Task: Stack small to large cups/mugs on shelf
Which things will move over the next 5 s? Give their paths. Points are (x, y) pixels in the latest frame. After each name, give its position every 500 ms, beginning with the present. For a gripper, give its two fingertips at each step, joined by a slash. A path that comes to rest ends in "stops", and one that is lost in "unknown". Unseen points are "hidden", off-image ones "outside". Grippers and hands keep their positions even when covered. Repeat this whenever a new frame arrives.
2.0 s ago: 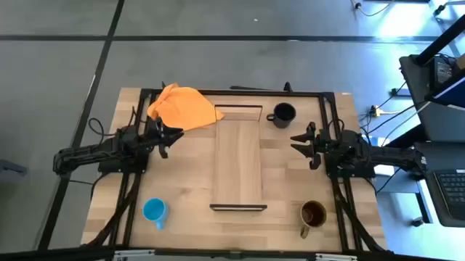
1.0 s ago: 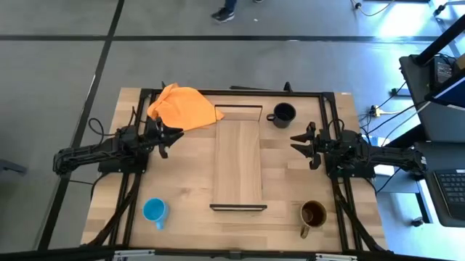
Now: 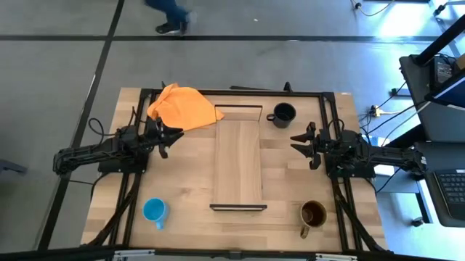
robot's right gripper: (291, 145)/(291, 138) (291, 145)/(291, 138) (301, 133)/(300, 126) (311, 112)/(314, 105) (319, 96)/(321, 89) (347, 80)/(345, 75) (313, 122)/(310, 115) (310, 141)/(308, 133) (333, 160)/(332, 154) (329, 184)/(329, 177) (324, 200)/(323, 193)

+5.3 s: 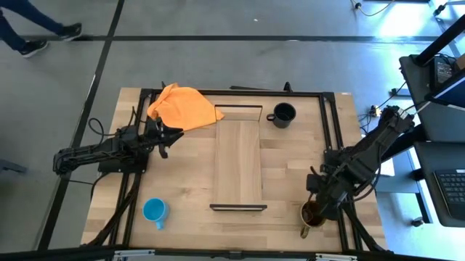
olive-brown mug: (312, 217) (312, 217) (312, 217) (311, 213) (307, 205) (304, 196) (295, 177) (272, 145) (250, 129) (242, 127) (239, 126)
robot's right gripper: (317, 202)/(317, 194) (312, 206)/(313, 198) (311, 207)/(312, 199) (310, 206)/(312, 199) (310, 202)/(310, 201) (311, 195)/(311, 194) (306, 169)/(307, 168) (280, 139)/(281, 138) (256, 119)/(257, 118) (249, 120)/(249, 119) (246, 120)/(249, 118)

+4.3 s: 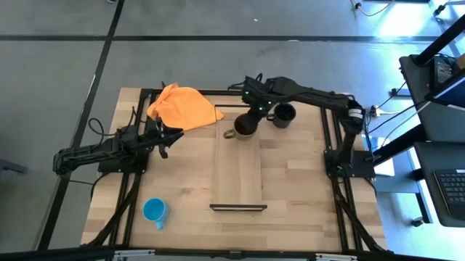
dark grey mug: (283, 115) (283, 115) (283, 115) (283, 115) (283, 115) (283, 115) (283, 115) (283, 115) (283, 115) (284, 118) (288, 124)
robot's right gripper: (251, 120)/(252, 119) (247, 119)/(248, 118) (246, 120)/(250, 117) (265, 111)/(269, 107) (280, 113)/(283, 109) (286, 116)/(289, 112) (290, 103)/(294, 101) (290, 106)/(294, 103) (289, 108)/(293, 106) (291, 113)/(292, 113) (294, 114)/(295, 113)

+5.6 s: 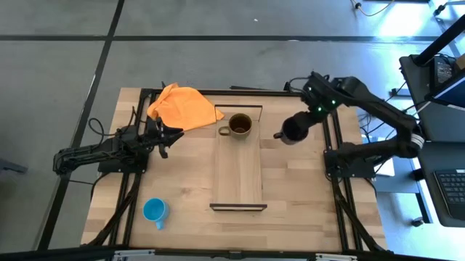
dark grey mug: (293, 131) (261, 145) (242, 155) (239, 156) (235, 154) (235, 155) (236, 158) stops
robot's left gripper: (183, 130)/(184, 133) (183, 130)/(184, 133) (183, 130)/(184, 133) (183, 130)/(184, 133) (183, 130)/(184, 133) (183, 130)/(184, 133) (183, 130)/(184, 133) (183, 130)/(184, 133) (183, 130)/(184, 133) (183, 130)/(184, 133) (177, 120)/(177, 122)
robot's right gripper: (302, 126)/(303, 126) (269, 142)/(270, 141) (254, 154)/(255, 154) (250, 154)/(252, 154) (243, 153)/(245, 153) (247, 154)/(248, 154) (249, 157)/(251, 157) (248, 158)/(250, 158) (246, 154)/(250, 153) (254, 130)/(258, 129) (256, 127)/(260, 126)

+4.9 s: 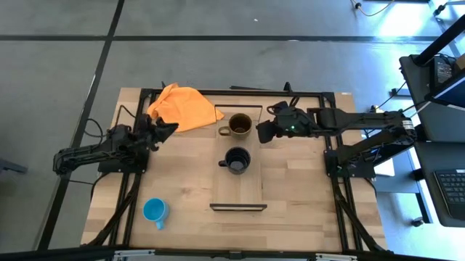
robot's left gripper: (179, 124)/(178, 126) (163, 106)/(161, 107) (165, 127)/(164, 131) (156, 152)/(155, 155) (152, 173)/(152, 175) (151, 187)/(150, 193) (156, 196)/(156, 201) (153, 199)/(155, 204) (146, 208)/(150, 211) (141, 210)/(146, 212) (145, 207)/(149, 209)
robot's right gripper: (256, 127)/(260, 126) (253, 125)/(256, 123) (252, 125)/(256, 122) (253, 125)/(257, 123) (254, 124)/(258, 121) (256, 126)/(259, 123) (256, 127)/(260, 124) (259, 129)/(262, 126) (261, 117)/(265, 115) (262, 109)/(266, 107) (261, 107)/(266, 104)

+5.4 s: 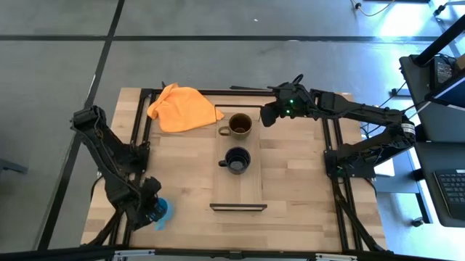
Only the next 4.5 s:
light blue mug: (160, 212) (174, 191) (189, 174) (202, 170) (215, 175) (228, 184) (232, 187) (235, 189) (238, 192) (238, 194)
robot's left gripper: (155, 202)/(155, 202) (176, 181)/(176, 181) (192, 166)/(192, 166) (211, 155)/(211, 155) (221, 164)/(221, 164) (233, 172)/(233, 172) (239, 174)/(239, 174) (241, 178)/(241, 178) (242, 183)/(242, 183) (245, 184)/(245, 184)
robot's right gripper: (261, 108)/(265, 106) (259, 114)/(263, 112) (268, 124)/(272, 122) (268, 126)/(272, 125) (262, 131)/(267, 130) (276, 133)/(281, 131) stops

